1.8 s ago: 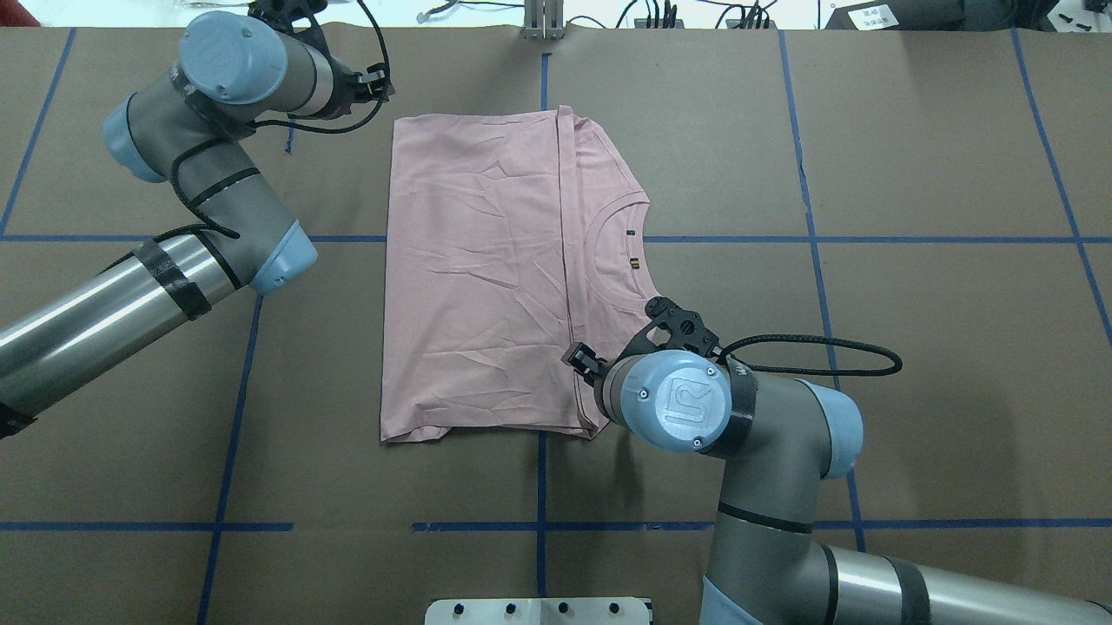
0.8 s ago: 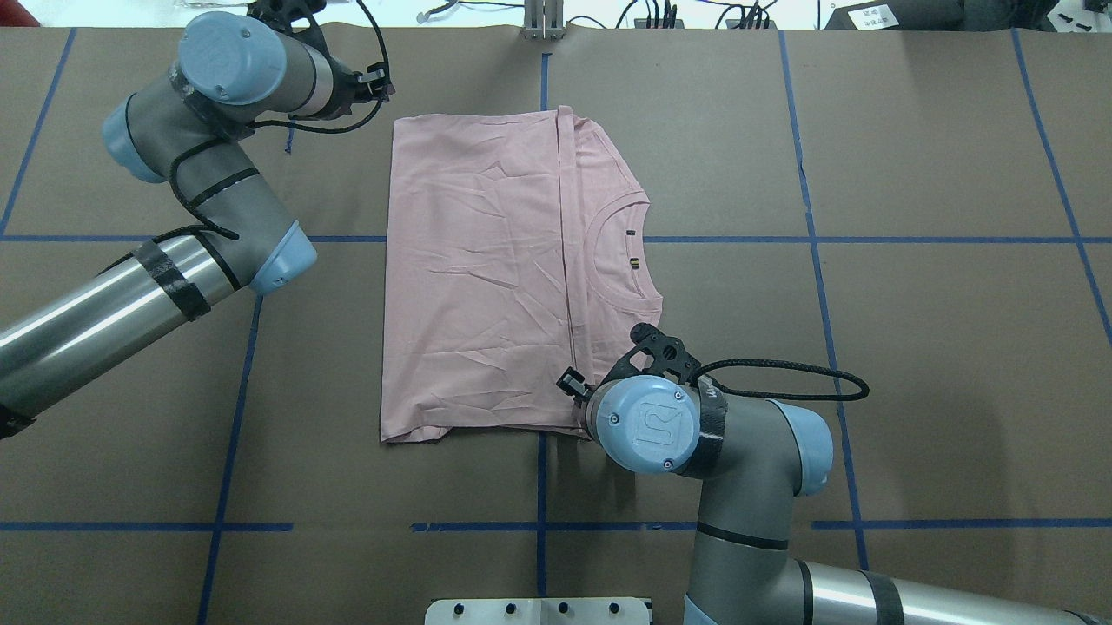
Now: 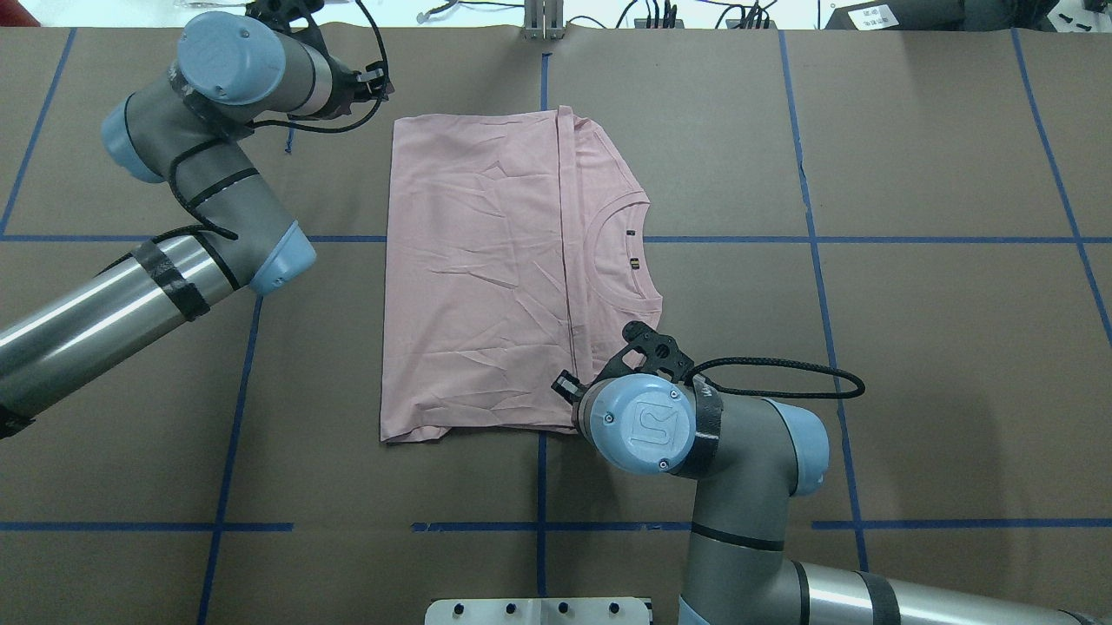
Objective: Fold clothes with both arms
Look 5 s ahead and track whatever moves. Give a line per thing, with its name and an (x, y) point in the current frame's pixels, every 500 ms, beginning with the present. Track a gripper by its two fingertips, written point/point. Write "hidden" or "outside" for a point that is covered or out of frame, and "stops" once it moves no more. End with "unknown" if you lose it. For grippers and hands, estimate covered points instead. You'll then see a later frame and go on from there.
pink shirt: (513, 274) (513, 274) (520, 284) (521, 286) (521, 286) (521, 286) (521, 286) (524, 292) (535, 317) (546, 342) (547, 322)
robot's left gripper: (351, 108)/(385, 96) (364, 180)/(399, 162) (381, 345)/(421, 327) (377, 404)/(422, 380) (371, 442)/(411, 417) (378, 460)/(411, 440) (386, 458)/(402, 448) (393, 453)/(394, 453) (401, 450)/(402, 449) (396, 467)/(398, 466) (406, 361)/(407, 360)
robot's right gripper: (589, 408)/(590, 408) (595, 404)/(595, 405) (601, 419)/(602, 420) (599, 422)/(600, 423) (599, 421)/(600, 421) (600, 420)/(600, 421) (599, 419)/(600, 420) (599, 418)/(599, 418) (602, 418)/(603, 418) (643, 457)/(644, 458) (634, 319)/(635, 320)

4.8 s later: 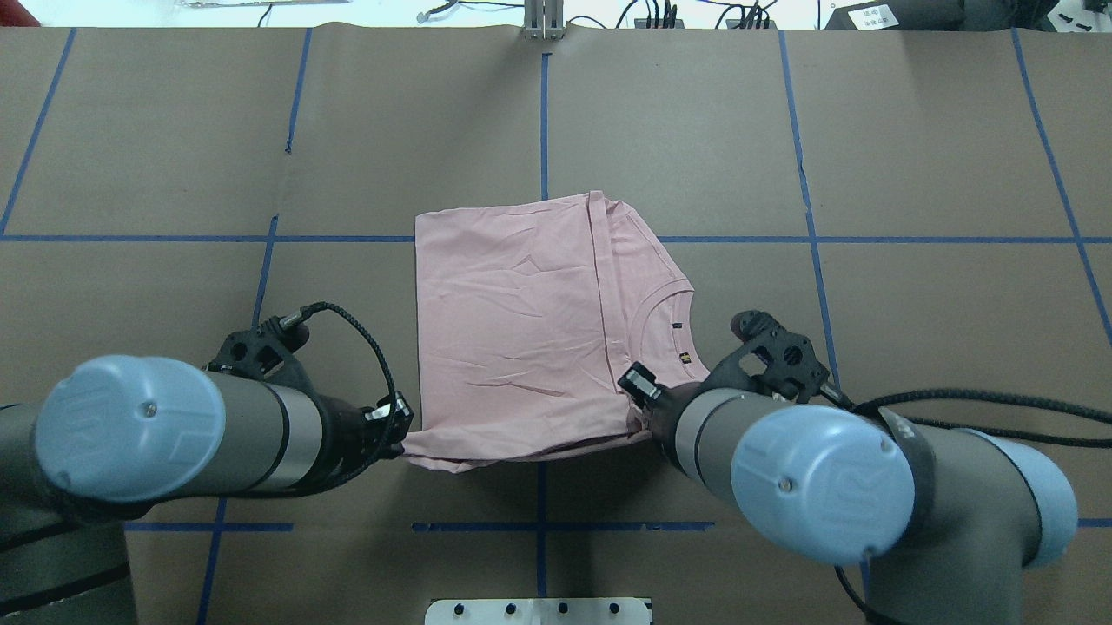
pink shirt: (547, 332) (546, 312) (545, 293) (545, 279) stops
robot's left gripper: (399, 441)/(400, 440) (402, 290)/(404, 290) (409, 238)/(410, 238) (402, 199)/(404, 198) (364, 159)/(409, 139) (287, 157)/(345, 146) (52, 133)/(110, 147) outside outside outside outside
robot's right gripper: (647, 404)/(648, 405) (625, 252)/(626, 253) (607, 207)/(608, 208) (602, 188)/(604, 189) (615, 134)/(639, 151) (731, 113)/(786, 136) (948, 85)/(1009, 98) outside outside outside outside

